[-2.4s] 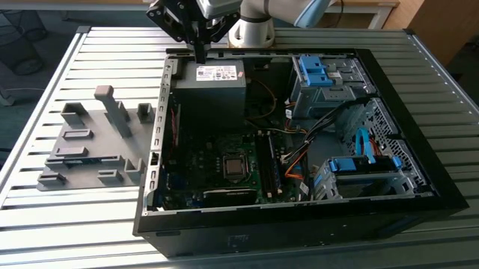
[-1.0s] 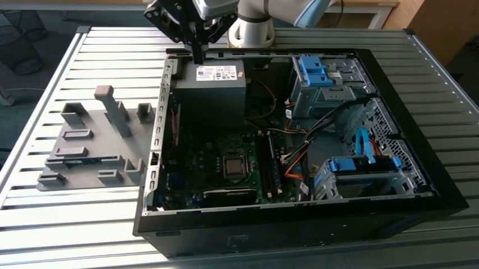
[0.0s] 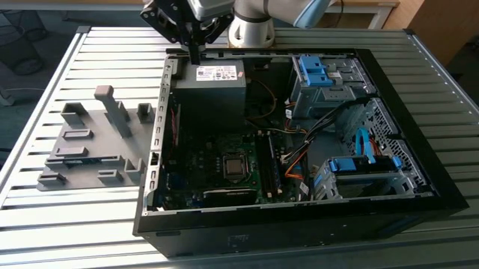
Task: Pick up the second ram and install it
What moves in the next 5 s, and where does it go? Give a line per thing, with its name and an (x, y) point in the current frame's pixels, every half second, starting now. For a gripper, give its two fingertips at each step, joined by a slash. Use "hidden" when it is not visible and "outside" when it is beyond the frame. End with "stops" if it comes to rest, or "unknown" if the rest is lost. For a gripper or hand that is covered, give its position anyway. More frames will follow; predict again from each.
gripper: (198, 64)/(197, 64) (197, 64)/(196, 64) (195, 64)/(195, 64) (194, 65)/(194, 65) (193, 65)/(193, 65) (192, 65)/(192, 65) (191, 65)/(191, 65) (191, 65)/(190, 65) (189, 65)/(189, 65) stops

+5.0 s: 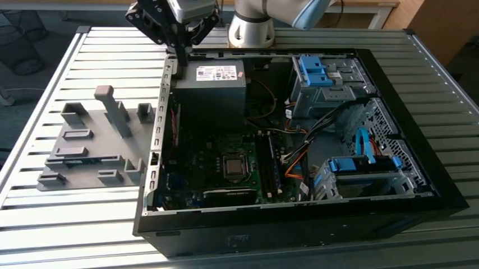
gripper: (186, 65)/(185, 65) (184, 65)/(183, 65) (182, 66)/(182, 66) (181, 66)/(180, 66) (179, 66)/(179, 66) (178, 66)/(177, 66) (177, 66)/(176, 66) (176, 66)/(176, 66) stops

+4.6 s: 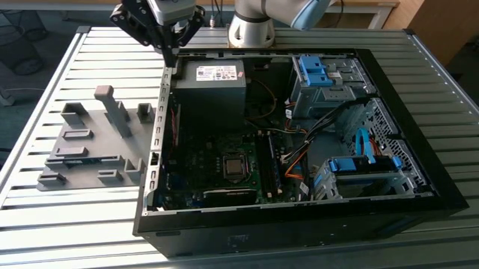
gripper: (174, 67)/(173, 67) (172, 67)/(172, 67) (170, 67)/(170, 67) (168, 67)/(168, 67) (166, 67)/(166, 67) (163, 68)/(163, 67) (160, 69)/(159, 69) (156, 70)/(156, 70) (152, 70)/(152, 70) stops

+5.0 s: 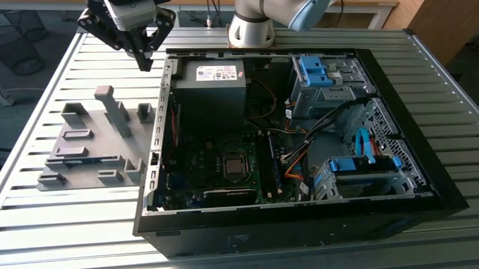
gripper: (149, 70)/(148, 70) (148, 70)/(147, 70) (146, 70)/(146, 70) (144, 70)/(144, 70) (143, 70)/(143, 70) (141, 70)/(141, 70) (139, 70)/(138, 70) (136, 70)/(136, 70) (133, 70)/(133, 70) (130, 70)/(130, 70) (128, 71)/(127, 71)

